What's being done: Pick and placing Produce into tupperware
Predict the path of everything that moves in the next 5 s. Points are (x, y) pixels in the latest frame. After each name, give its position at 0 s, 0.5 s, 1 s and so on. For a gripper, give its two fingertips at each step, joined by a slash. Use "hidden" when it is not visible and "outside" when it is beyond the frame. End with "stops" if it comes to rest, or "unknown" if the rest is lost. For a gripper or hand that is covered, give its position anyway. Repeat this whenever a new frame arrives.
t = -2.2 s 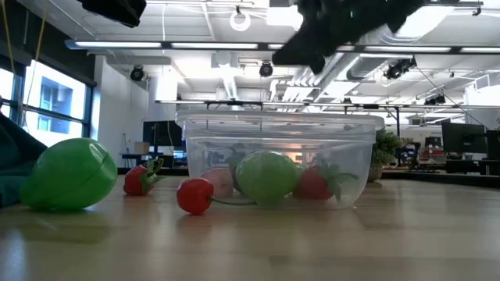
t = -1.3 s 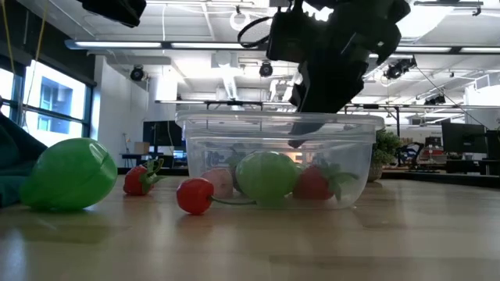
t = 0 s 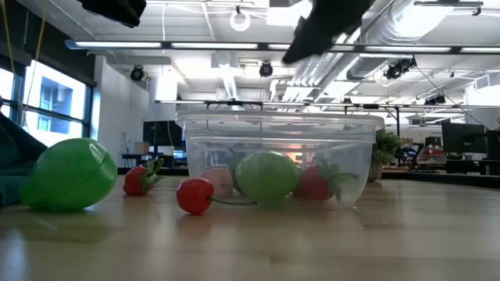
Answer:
robot's left gripper: (137, 24)/(136, 24) (137, 24)/(137, 24) (137, 24)/(136, 24) (137, 24)/(136, 24) (137, 24)/(137, 24) (145, 17)/(145, 17) (117, 13)/(117, 13) outside (124, 91)/(124, 91) (137, 149)/(135, 149) (143, 156)/(132, 156)
robot's right gripper: (289, 58)/(284, 65) (367, 10)/(363, 14) (384, 23)/(381, 25) (382, 31)/(379, 33) stops

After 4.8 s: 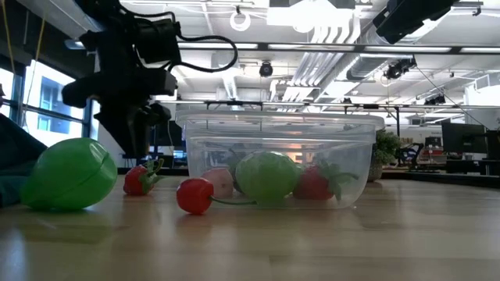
robot's left gripper: (141, 156)/(132, 155) (148, 154)/(133, 156) (149, 177)/(135, 180) (148, 182)/(135, 186) (147, 183)/(133, 186) (141, 185)/(133, 186) (139, 185)/(135, 186) (164, 151)/(160, 152) (208, 55)/(205, 54) (234, 64)/(228, 63) (247, 123)/(240, 123)

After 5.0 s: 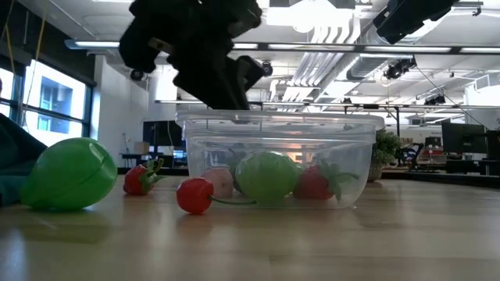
robot's left gripper: (245, 122)/(238, 121) (253, 137)/(246, 136) (255, 139)/(241, 138) (229, 88)/(220, 84) (171, 66)/(163, 64) (134, 110)/(124, 109) (142, 139)/(126, 140) (149, 154)/(123, 158) (152, 174)/(125, 180) (158, 184)/(130, 193) (158, 184)/(131, 193)

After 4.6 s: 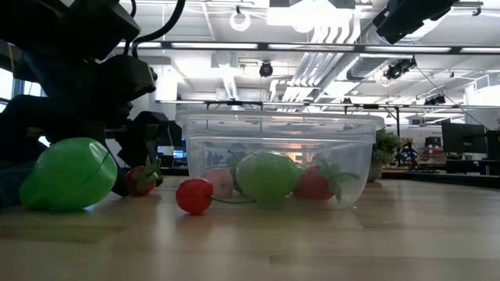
red toy strawberry: (142, 180) (145, 179) (147, 179) (150, 179) (153, 179) (156, 180) (160, 180) (162, 180) (162, 180) (163, 178) (172, 150)
robot's left gripper: (158, 184)/(129, 193) (157, 184)/(132, 192) (158, 183)/(137, 190) (161, 181)/(141, 187) (164, 178)/(146, 184) (169, 174)/(151, 180) (173, 180)/(154, 186) (175, 183)/(153, 189) (175, 183)/(155, 188) (173, 183)/(158, 187) (183, 165)/(169, 169)

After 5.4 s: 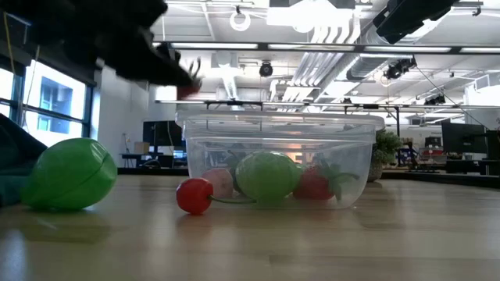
red toy strawberry: (187, 84) (227, 96) (266, 108) (255, 133) (248, 151) (248, 153) (248, 155) (249, 158) (250, 160) stops
red toy strawberry: (319, 183) (319, 183) (319, 183) (319, 183) (319, 183) (319, 183) (319, 183) (315, 182) (311, 181) (305, 180) (305, 180)
robot's left gripper: (199, 87)/(191, 86) (245, 24)/(237, 19) (273, 111)/(262, 109) (265, 137)/(254, 136) (261, 152)/(249, 150) (267, 152)/(249, 151) (278, 129)/(266, 127) (271, 142)/(261, 139) (269, 147)/(261, 146) (270, 145)/(262, 144) (255, 90)/(246, 83)

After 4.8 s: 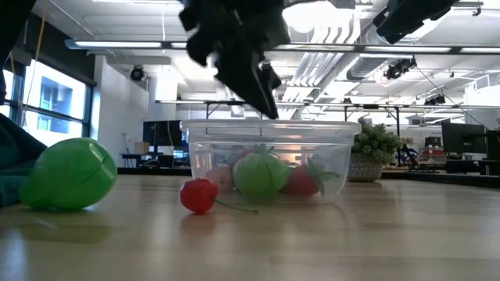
red toy cherry: (199, 196) (210, 193) (202, 195) (203, 195) stops
robot's left gripper: (272, 118)/(264, 113) (207, 53)/(197, 45) (134, 84)/(116, 75) (113, 96)/(83, 83) (123, 133)/(56, 115) (118, 166)/(29, 150) (121, 178)/(30, 165) (124, 194)/(30, 186) (122, 191)/(44, 185) (116, 191)/(52, 185) (116, 191)/(53, 185)

